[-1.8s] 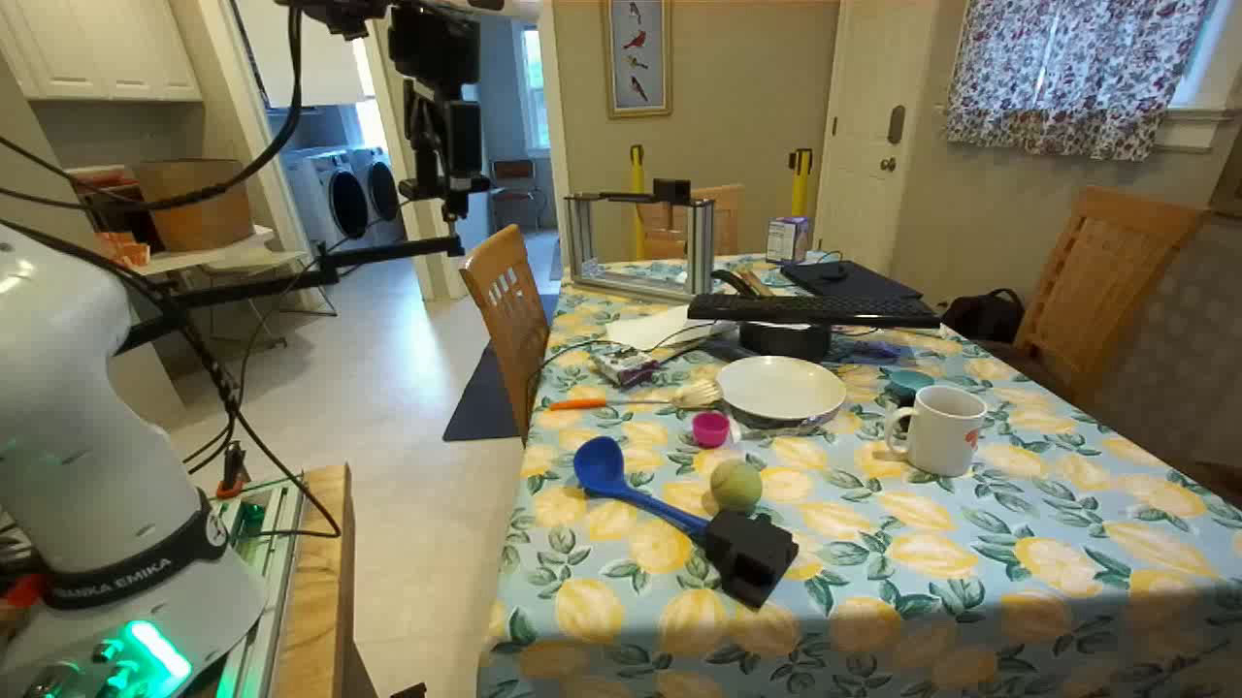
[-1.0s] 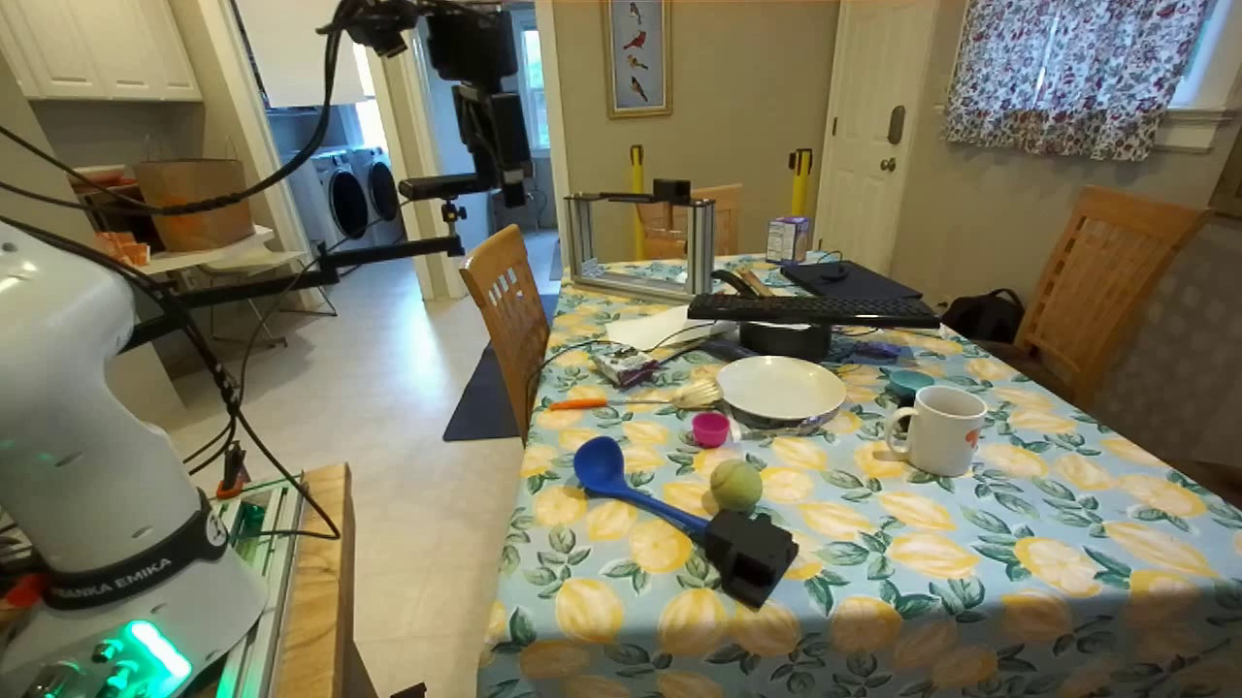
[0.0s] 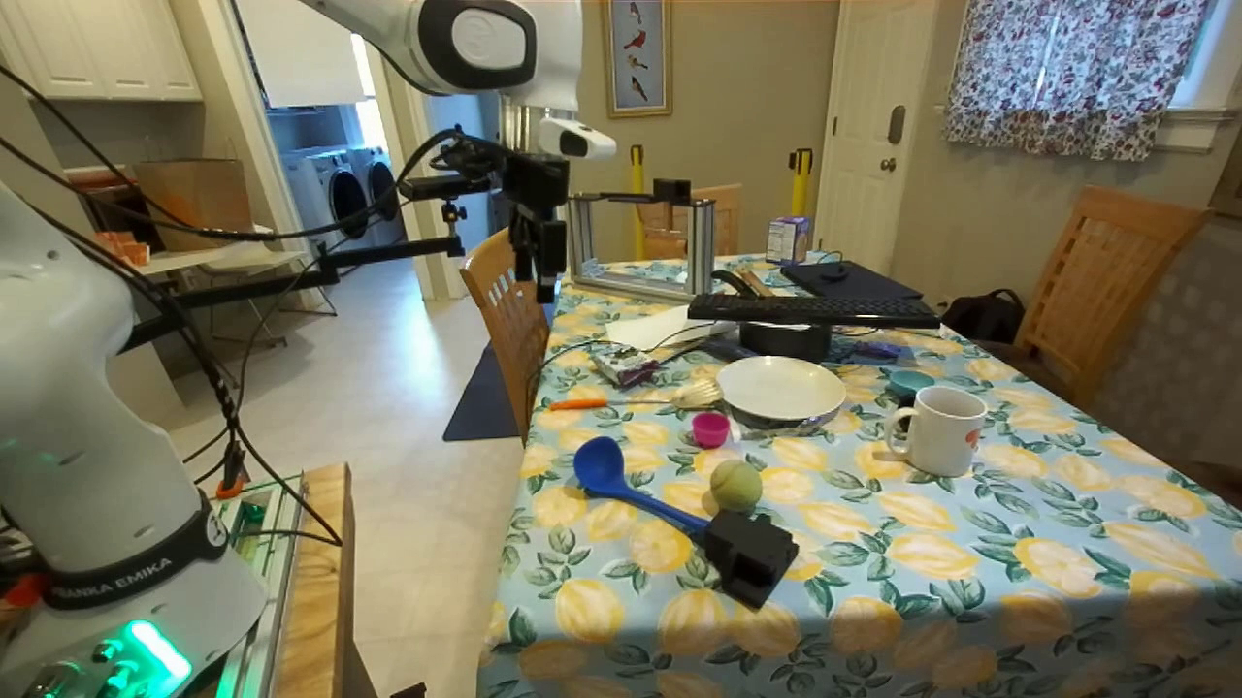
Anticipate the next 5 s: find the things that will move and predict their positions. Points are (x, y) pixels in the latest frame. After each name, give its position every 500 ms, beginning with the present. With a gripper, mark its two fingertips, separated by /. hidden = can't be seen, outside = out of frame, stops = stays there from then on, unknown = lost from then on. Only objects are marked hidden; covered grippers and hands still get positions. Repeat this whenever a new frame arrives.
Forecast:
gripper: (546, 302)/(527, 282) (584, 378)/(568, 350) (572, 419)/(555, 392) (586, 413)/(572, 386) (577, 415)/(567, 395) (584, 414)/(574, 398) (596, 408)/(578, 388) (587, 411)/(570, 388) (592, 413)/(578, 389) (587, 413)/(577, 387) (586, 417)/(582, 399)

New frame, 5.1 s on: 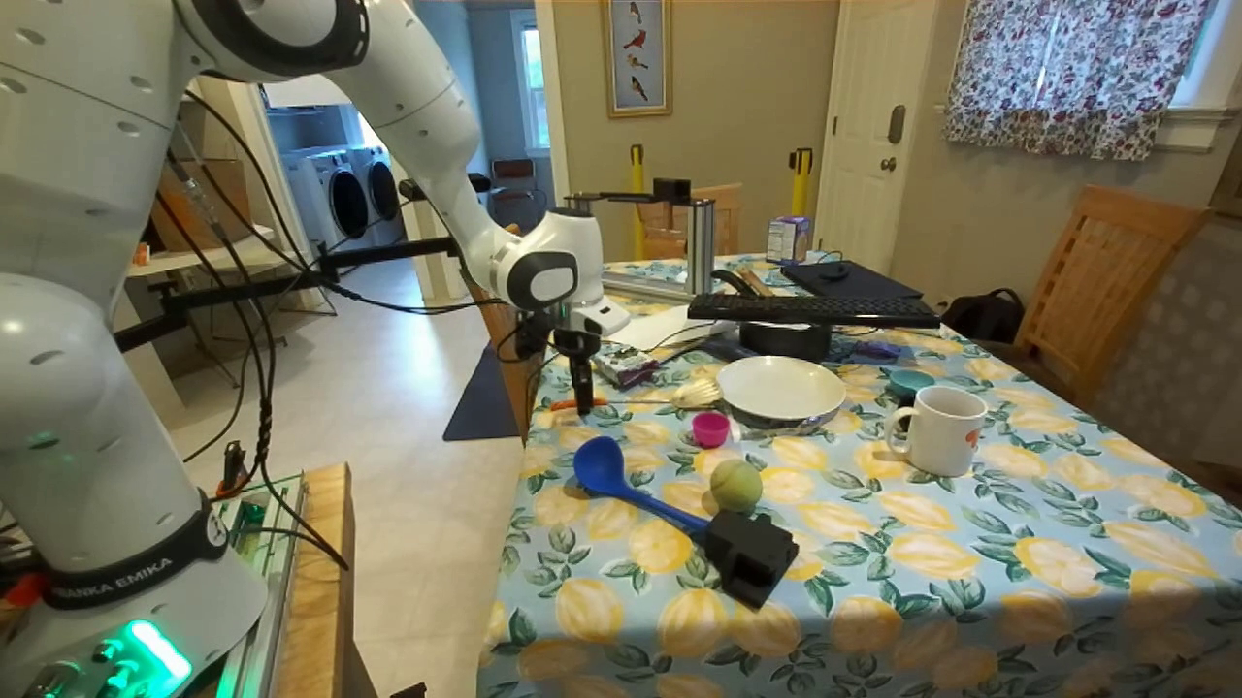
metal spatula with orange handle: (639, 399) (631, 401) (609, 395) (577, 391) (531, 392) (506, 394) (514, 394) (522, 394) (526, 392) (530, 390) (535, 386)
gripper: (584, 416)/(581, 401) (575, 413)/(574, 407) (555, 410)/(553, 404) (534, 397)/(533, 391) (466, 397)/(466, 390) (437, 392)/(436, 384) (472, 399)/(470, 391) (466, 398)/(464, 391) (468, 395)/(465, 388) (473, 397)/(470, 390) (480, 391)/(478, 385)

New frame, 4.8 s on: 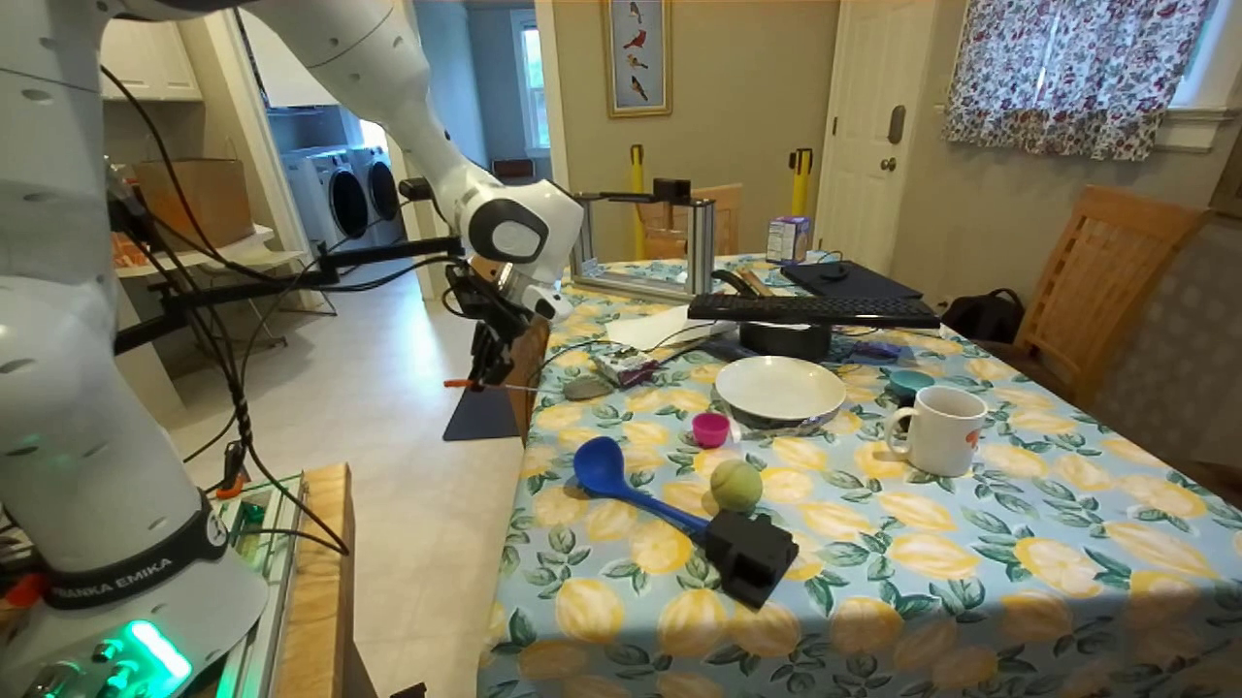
metal spatula with orange handle: (532, 388) (540, 384) (548, 380) (555, 376) (562, 376) (569, 374) (576, 368) (584, 368) (578, 367) (568, 362) (564, 361)
gripper: (477, 393)/(474, 386) (481, 392)/(478, 385) (487, 387)/(484, 380) (503, 384)/(500, 378) (512, 387)/(509, 381) (519, 382)/(515, 376) (528, 375)/(524, 369) (539, 379)/(534, 374) (534, 377)/(530, 372) (528, 366)/(523, 361) (520, 358)/(516, 353)

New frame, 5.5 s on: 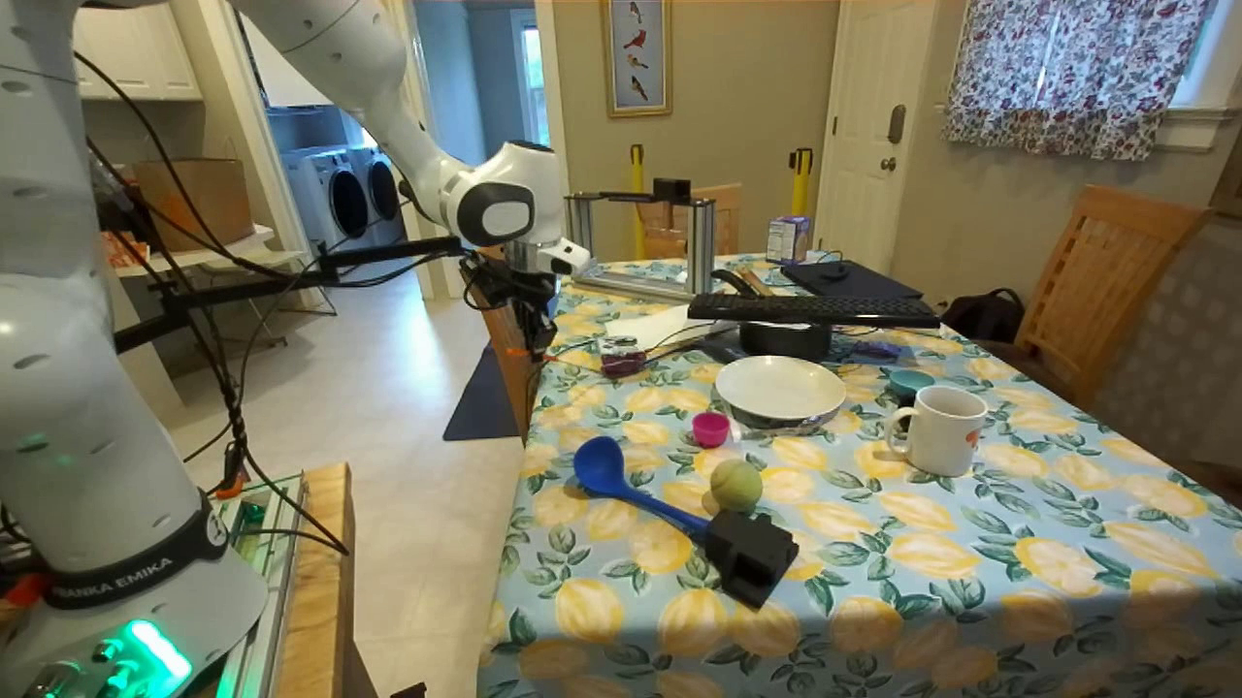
metal spatula with orange handle: (574, 361) (577, 360) (557, 357) (566, 364) (574, 372) (574, 381) (590, 397) (587, 419) (586, 429) stops
gripper: (537, 361)/(533, 356) (547, 357)/(541, 352) (529, 356)/(523, 351) (535, 369)/(529, 364) (545, 374)/(539, 369) (546, 383)/(539, 377) (563, 399)/(555, 395) (573, 391)/(547, 378) (551, 406)/(513, 388) (541, 420)/(502, 403) (573, 413)/(529, 405)

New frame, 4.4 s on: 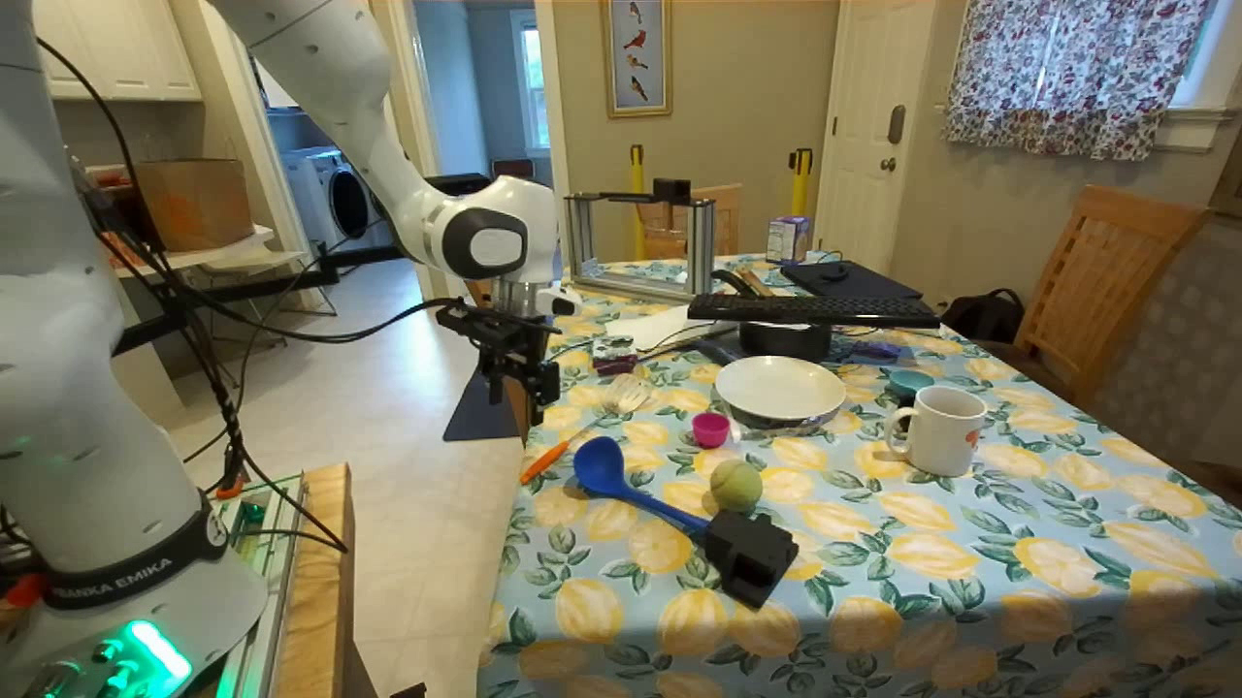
metal spatula with orange handle: (586, 429) (586, 429) (586, 429) (586, 429) (586, 429) (589, 427) (585, 411) (575, 388) (553, 381) (519, 402) (528, 406)
gripper: (537, 422)/(499, 404) (571, 411)/(526, 404) (574, 430)/(534, 416) (573, 451)/(535, 431) (578, 457)/(553, 444) (569, 453)/(561, 449) (564, 450)/(556, 447) (556, 407)/(548, 405) (528, 406)/(520, 403) (492, 412)/(484, 408) (504, 427)/(496, 424)

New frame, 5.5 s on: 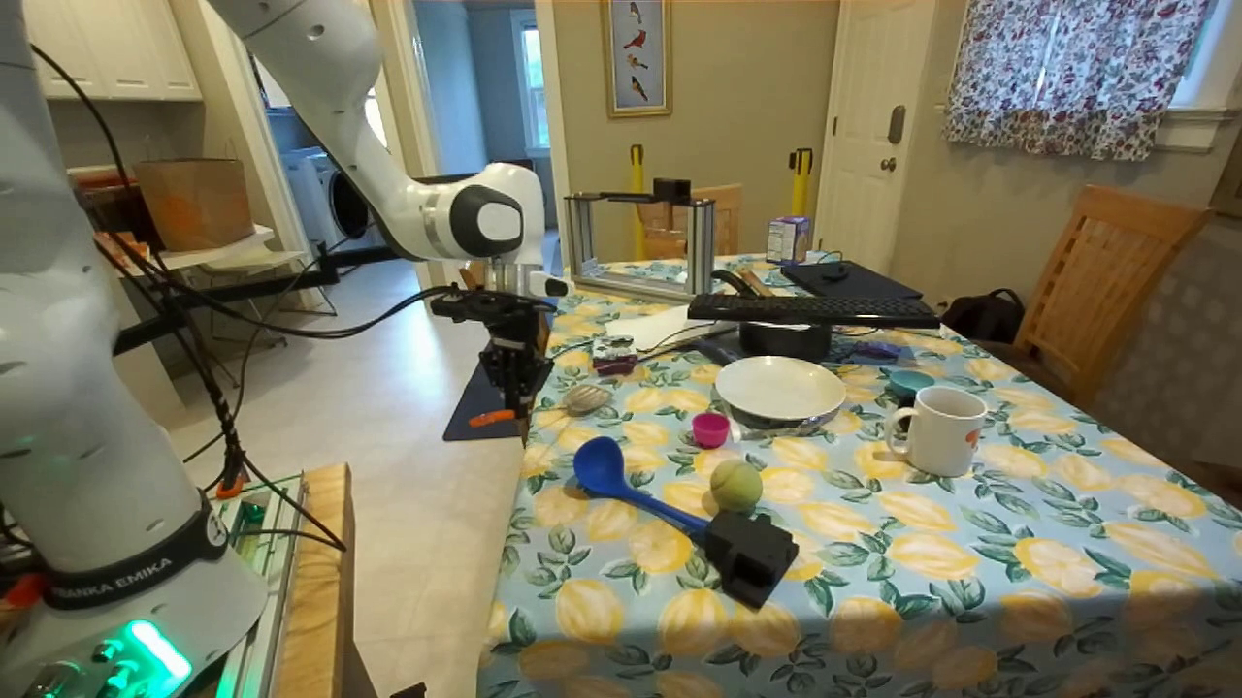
metal spatula with orange handle: (543, 409) (547, 401) (547, 403) (555, 401) (563, 397) (577, 383) (597, 380) (600, 375) (580, 355) stops
gripper: (522, 418)/(514, 416) (527, 411)/(519, 410) (526, 412)/(518, 410) (536, 411)/(527, 410) (546, 408)/(537, 408) (564, 390)/(555, 390) (587, 392)/(578, 392) (590, 389)/(581, 389) (565, 356)/(555, 356) (565, 354)/(555, 354) (573, 361)/(564, 361)

